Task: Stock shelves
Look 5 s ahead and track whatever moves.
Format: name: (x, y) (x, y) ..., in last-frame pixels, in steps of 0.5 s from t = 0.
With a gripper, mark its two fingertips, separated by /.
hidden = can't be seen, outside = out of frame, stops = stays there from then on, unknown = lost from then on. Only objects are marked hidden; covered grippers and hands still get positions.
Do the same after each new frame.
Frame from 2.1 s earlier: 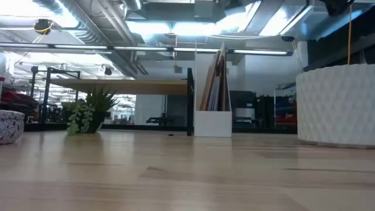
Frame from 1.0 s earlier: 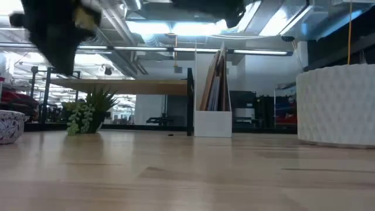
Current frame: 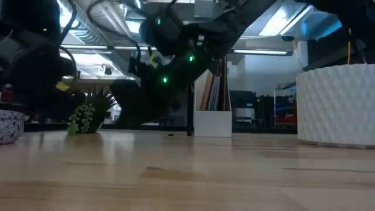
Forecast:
succulent planter: (89, 114) (90, 114) (93, 114) (95, 114) (96, 114) (97, 114) (98, 114) (104, 114) (106, 114) (110, 114) (116, 113)
left gripper: (59, 122)/(79, 111) (72, 125)/(90, 116) (85, 128)/(102, 120) (67, 119)/(89, 108) (77, 125)/(92, 117) (80, 130)/(94, 122) (78, 133)/(94, 124) (74, 134)/(91, 124) (76, 133)/(91, 124) (87, 133)/(102, 125) (66, 137)/(89, 127)
right gripper: (116, 126)/(111, 108) (115, 133)/(114, 117) (115, 140)/(117, 125) (117, 142)/(119, 125) (117, 142)/(120, 125) (117, 142)/(120, 125) (116, 142)/(120, 125) (116, 142)/(120, 125) (113, 141)/(119, 125) (112, 141)/(118, 125) (120, 142)/(127, 126)

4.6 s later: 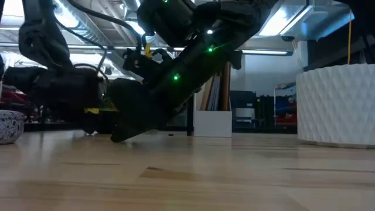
succulent planter: (111, 114) (117, 113) (118, 113) (118, 113) (118, 113) (118, 113) (123, 113) (119, 111) (110, 109) (100, 107) (90, 105)
left gripper: (90, 134)/(104, 125) (60, 138)/(85, 127) (67, 136)/(88, 125) (70, 136)/(89, 124) (76, 136)/(95, 125) (84, 136)/(103, 125) (87, 136)/(108, 126) (80, 138)/(103, 127) (85, 137)/(94, 126) (77, 131)/(84, 121) (69, 125)/(75, 115)
right gripper: (112, 141)/(118, 125) (122, 143)/(130, 126) (124, 130)/(126, 116) (127, 134)/(124, 119) (128, 134)/(124, 120) (123, 133)/(121, 120) (132, 134)/(127, 121) (129, 137)/(124, 122) (120, 139)/(115, 123) (109, 140)/(109, 123) (99, 140)/(104, 123)

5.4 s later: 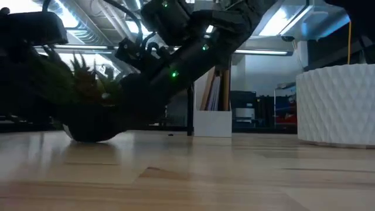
succulent planter: (88, 104) (80, 102) (69, 66) (47, 65) (29, 80) (15, 105) (21, 105) (21, 105) (21, 105) (12, 108) (5, 110)
left gripper: (67, 124)/(73, 114) (60, 125)/(67, 114) (44, 88)/(56, 79) (25, 88)/(37, 79) (11, 102)/(20, 92) (0, 126)/(6, 114) outside outside outside outside (22, 10)/(17, 8)
right gripper: (96, 140)/(101, 123) (82, 142)/(89, 124) (66, 108)/(76, 91) (49, 109)/(59, 91) (31, 121)/(43, 103) (12, 139)/(26, 122) (42, 139)/(50, 124) (95, 142)/(102, 130) (59, 121)/(64, 108) (75, 112)/(80, 100) (88, 104)/(93, 94)

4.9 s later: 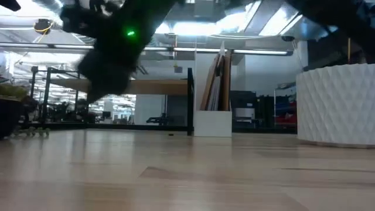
teal and tan notebook: (224, 92) (224, 92) (224, 92) (224, 92) (224, 92) (224, 92) (223, 85) (216, 52) (209, 18) (230, 45) (224, 60)
left gripper: (21, 9)/(15, 7) (30, 15)/(25, 12) (38, 19)/(34, 16) outside outside outside outside outside outside outside outside
right gripper: (88, 104)/(93, 94) outside outside (247, 42)/(253, 30) (223, 69)/(223, 58) (228, 75)/(219, 66) (226, 70)/(221, 67) outside outside outside (207, 7)/(211, 4)

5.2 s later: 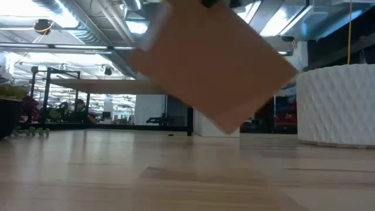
teal and tan notebook: (212, 60) (261, 124) (267, 147) stops
purple and pink notebook: hidden (209, 93) (209, 93) (209, 93) (209, 93) (209, 93) (209, 93) (209, 92) (215, 75) (209, 20) (223, 31)
right gripper: (207, 7)/(211, 4) (236, 120)/(241, 116) (217, 58)/(239, 47) outside (236, 55)/(226, 52) (222, 46)/(224, 40) (212, 60)/(212, 52) (209, 69)/(205, 64) (208, 43)/(204, 40) outside outside

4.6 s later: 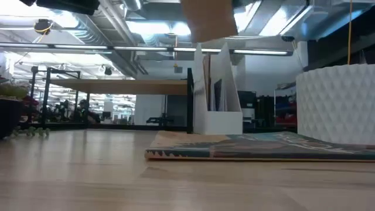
teal and tan notebook: (267, 147) (267, 147) (267, 147) (253, 149) (233, 152) (223, 154) (219, 156) (217, 156) (216, 157) (214, 160) (214, 160)
purple and pink notebook: (207, 7) (227, 37) (246, 68) (258, 96) (253, 101) (243, 112) (232, 132) (222, 145) (220, 142) (240, 120) (223, 141)
left gripper: outside outside outside outside outside outside outside (83, 128)/(90, 124) (95, 134)/(105, 128) (91, 110)/(104, 100) (90, 121)/(97, 116)
right gripper: outside outside (212, 17)/(217, 13) (195, 54)/(200, 49) (159, 68)/(165, 64) (196, 87)/(209, 89) (284, 109)/(309, 121) (328, 129)/(358, 143) (312, 127)/(340, 135) (331, 56)/(357, 67) (334, 72)/(363, 78)

